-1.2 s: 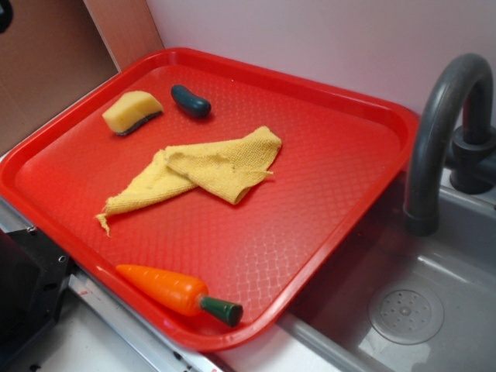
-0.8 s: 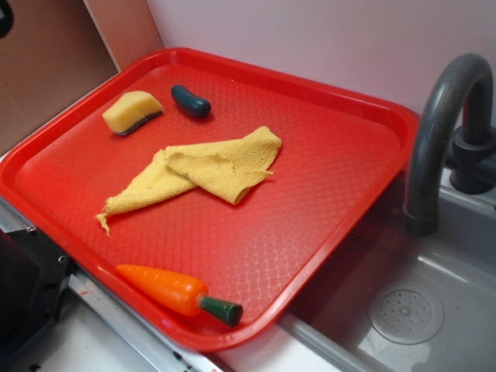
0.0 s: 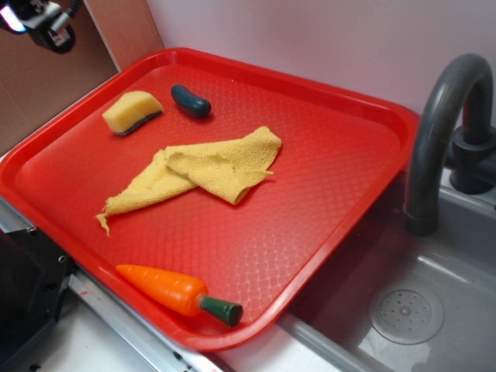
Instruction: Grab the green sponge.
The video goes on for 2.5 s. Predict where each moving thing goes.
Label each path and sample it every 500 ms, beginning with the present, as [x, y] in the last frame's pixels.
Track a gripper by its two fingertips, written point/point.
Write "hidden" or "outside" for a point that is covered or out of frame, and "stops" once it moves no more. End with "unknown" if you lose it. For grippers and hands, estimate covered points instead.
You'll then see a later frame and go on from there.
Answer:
yellow sponge with green scouring pad: [133, 112] [133, 112] [133, 112] [134, 113] [124, 98] [101, 67]
robot's right gripper: [27, 27]/[64, 43] [74, 46]/[109, 64] [106, 79]/[141, 96] [121, 109]/[154, 123] [124, 113]/[146, 122] [94, 48]/[116, 59]

